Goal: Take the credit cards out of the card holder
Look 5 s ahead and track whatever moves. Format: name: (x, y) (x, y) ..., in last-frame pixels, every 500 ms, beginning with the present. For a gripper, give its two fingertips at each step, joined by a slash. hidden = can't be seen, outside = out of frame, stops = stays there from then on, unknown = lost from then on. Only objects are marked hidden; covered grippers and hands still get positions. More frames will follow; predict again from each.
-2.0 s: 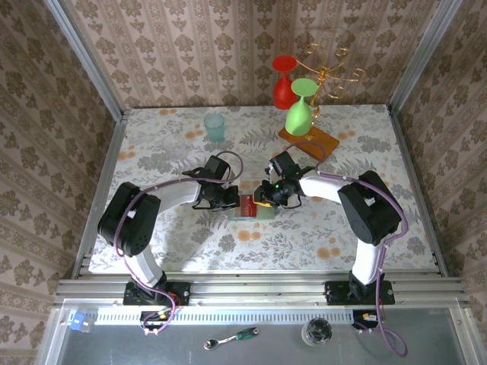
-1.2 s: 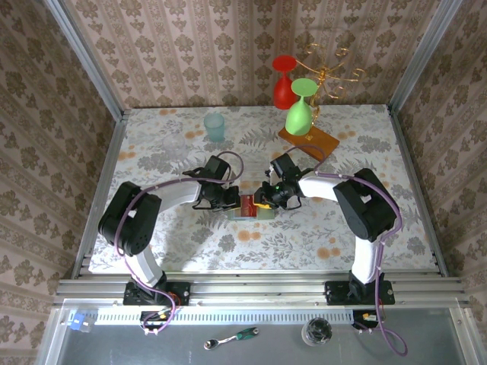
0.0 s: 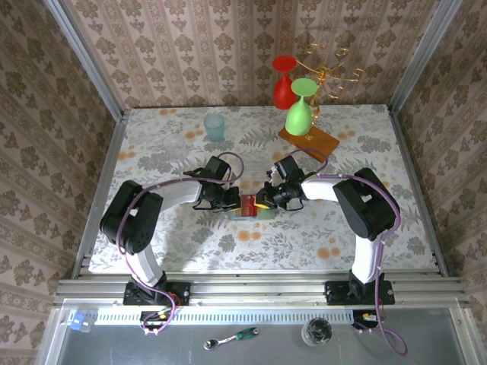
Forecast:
red credit card: (249, 206) (259, 205) (256, 205) (256, 205) (256, 205) (258, 192) (259, 178) (260, 163) (259, 166) (257, 172) (256, 165)
robot's left gripper: (239, 207)/(239, 207) (239, 207)/(240, 207) (239, 206)/(240, 206) (229, 206)/(231, 206) (231, 208)/(232, 208) (231, 210)/(232, 209) (229, 207)/(230, 206) (224, 207)/(225, 207) (219, 211)/(221, 210) stops
robot's right gripper: (256, 203)/(257, 203) (266, 201)/(266, 201) (261, 200)/(262, 200) (257, 200)/(259, 201) (259, 201)/(260, 201) (260, 191)/(261, 191) (262, 181)/(263, 181) (264, 163)/(264, 162) (258, 162)/(258, 161) (258, 168)/(258, 168) (258, 163)/(258, 163)

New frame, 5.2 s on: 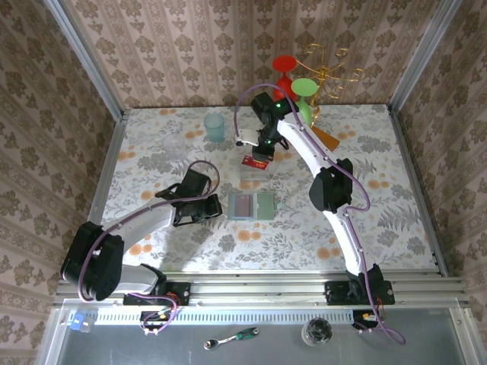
red credit card: (255, 162) (256, 166) (257, 170) (258, 172) stops
robot's left gripper: (219, 212)/(220, 211) (219, 212)/(220, 212) (219, 213)/(220, 212) (219, 214)/(220, 213) (219, 212)/(220, 212) (224, 208)/(225, 208) (230, 203)/(230, 203) (231, 204)/(231, 204) (229, 205)/(230, 205) stops
robot's right gripper: (257, 159)/(257, 159) (257, 160)/(257, 160) (258, 166)/(258, 166) (258, 172)/(258, 172) (258, 175)/(258, 170) (262, 165)/(263, 161) (257, 174)/(261, 169) (254, 184)/(260, 183) (249, 194)/(255, 194) (243, 196)/(252, 197) (238, 201)/(246, 203)

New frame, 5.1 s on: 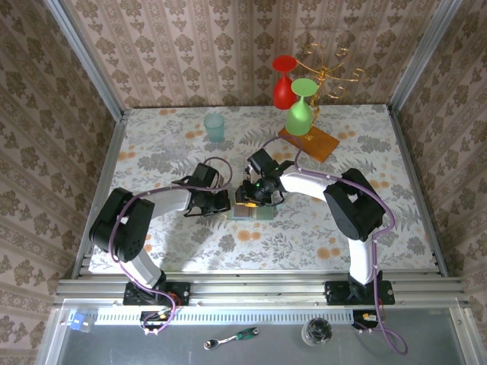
robot's left gripper: (229, 208)/(229, 208) (229, 208)/(229, 208) (229, 208)/(229, 208) (229, 208)/(229, 208) (227, 206)/(228, 206) (235, 201)/(238, 200) (240, 204)/(243, 202) (239, 203)/(243, 202) (240, 204)/(243, 202) (242, 202)/(245, 201) (252, 197)/(255, 195)
robot's right gripper: (237, 202)/(246, 204) (238, 204)/(246, 206) (241, 205)/(249, 207) (246, 205)/(254, 207) (247, 205)/(254, 207) (248, 205)/(254, 207) (248, 205)/(254, 207) (249, 205)/(255, 207) (249, 205)/(255, 207) (251, 201)/(257, 203) (258, 195)/(265, 197)

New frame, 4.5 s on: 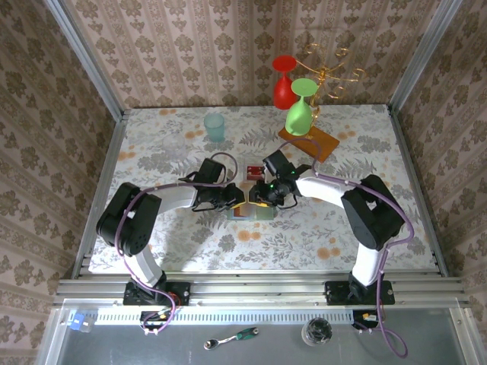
robot's left gripper: (242, 202)/(245, 201) (252, 197)/(255, 195) (261, 200)/(266, 198) (255, 197)/(260, 195) (237, 200)/(241, 197) (233, 203)/(235, 202) (232, 206)/(233, 205) (231, 206)/(232, 205) (231, 207)/(232, 206) (230, 207)/(231, 206) (234, 201)/(235, 201)
robot's right gripper: (251, 200)/(257, 202) (258, 195)/(265, 197) (269, 195)/(277, 198) (266, 197)/(273, 200) (248, 197)/(256, 199) (245, 198)/(252, 200) stops

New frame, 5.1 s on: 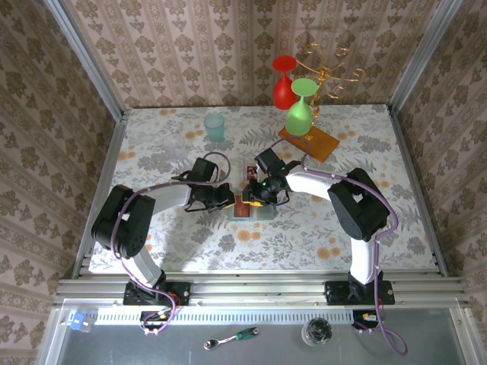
robot's right gripper: (244, 201)/(251, 203) (243, 201)/(249, 202) (244, 203)/(250, 205) (247, 204)/(253, 205) (249, 201)/(255, 202) (251, 202)/(258, 204) (251, 203)/(257, 204) (249, 204)/(254, 206) (250, 204)/(253, 205) (257, 202)/(259, 203) (256, 201)/(259, 202)

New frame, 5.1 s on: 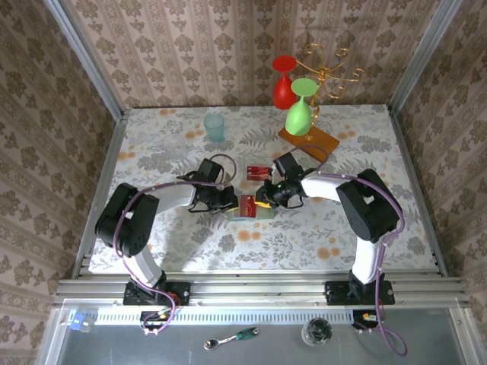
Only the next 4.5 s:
red credit card: (248, 206) (248, 206) (248, 205) (249, 205) (255, 204) (262, 197) (273, 181) (271, 176) (266, 173) (262, 171)
robot's left gripper: (237, 206)/(238, 206) (241, 204)/(241, 204) (240, 206)/(240, 206) (240, 206)/(240, 206) (240, 206)/(240, 206) (239, 198)/(239, 198) (230, 200)/(230, 200) (228, 200)/(228, 200) (226, 201)/(227, 201) (223, 200)/(223, 199)
robot's right gripper: (255, 201)/(259, 203) (254, 203)/(258, 205) (252, 203)/(255, 204) (252, 203)/(254, 204) (259, 201)/(259, 202) (263, 193)/(264, 193) (273, 177)/(273, 177) (269, 167)/(269, 167) (261, 161)/(261, 161) (261, 169)/(262, 166)

